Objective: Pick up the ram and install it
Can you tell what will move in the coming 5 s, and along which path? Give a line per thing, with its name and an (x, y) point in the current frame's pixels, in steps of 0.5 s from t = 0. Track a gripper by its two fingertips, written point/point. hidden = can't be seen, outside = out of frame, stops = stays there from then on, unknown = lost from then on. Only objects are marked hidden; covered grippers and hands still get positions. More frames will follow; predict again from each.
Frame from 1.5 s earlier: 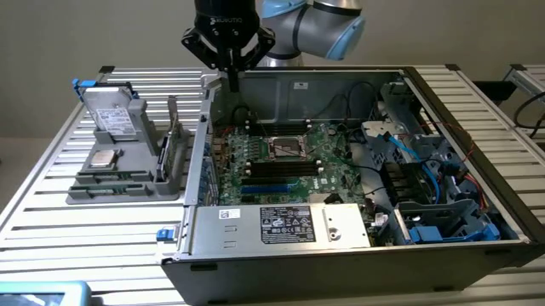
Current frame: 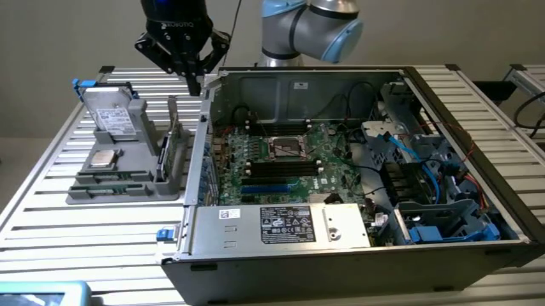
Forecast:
gripper: (196, 93)/(195, 93) (186, 97)/(185, 97) (176, 101)/(176, 101) (166, 105)/(165, 105) (155, 109)/(154, 109) (145, 112)/(145, 112) (141, 115)/(140, 115) (139, 116)/(138, 116) (136, 118)/(135, 118) (134, 120)/(133, 120) (131, 121)/(130, 121)

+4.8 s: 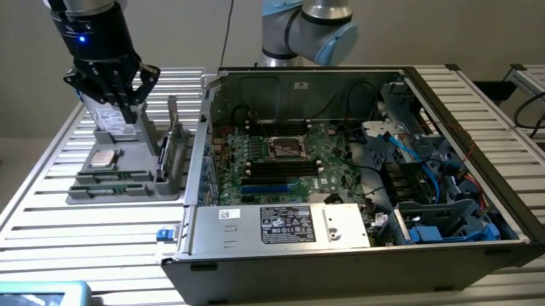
gripper: (132, 120)/(132, 120) (129, 121)/(128, 121) (121, 122)/(121, 122) (113, 125)/(113, 125) (105, 129)/(104, 129) (96, 132)/(96, 132) (94, 134)/(94, 134) (94, 135)/(94, 135) stops

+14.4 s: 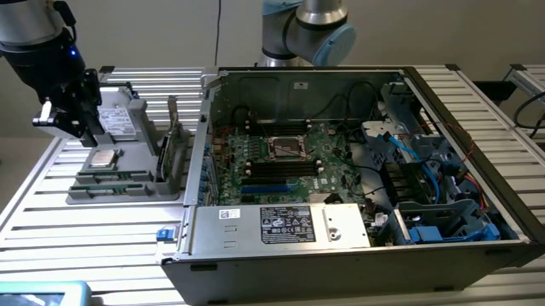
gripper: (97, 135)/(92, 144) (98, 136)/(92, 147) (98, 139)/(93, 150) (100, 143)/(95, 154) (101, 147)/(97, 158) (100, 151)/(95, 162) (101, 155)/(96, 166) (103, 159)/(98, 170) (106, 162)/(101, 174) (108, 165)/(103, 177) (110, 168)/(105, 179)

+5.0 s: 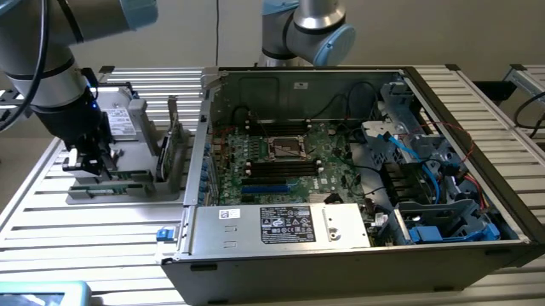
gripper: (110, 168)/(105, 179) (112, 171)/(108, 183) (113, 175)/(109, 186) (115, 177)/(111, 188) (116, 179)/(112, 190) (117, 180)/(113, 192) (118, 182)/(114, 193) (118, 184)/(115, 193) (116, 187)/(116, 188) (113, 183)/(113, 185) (110, 180)/(109, 181)

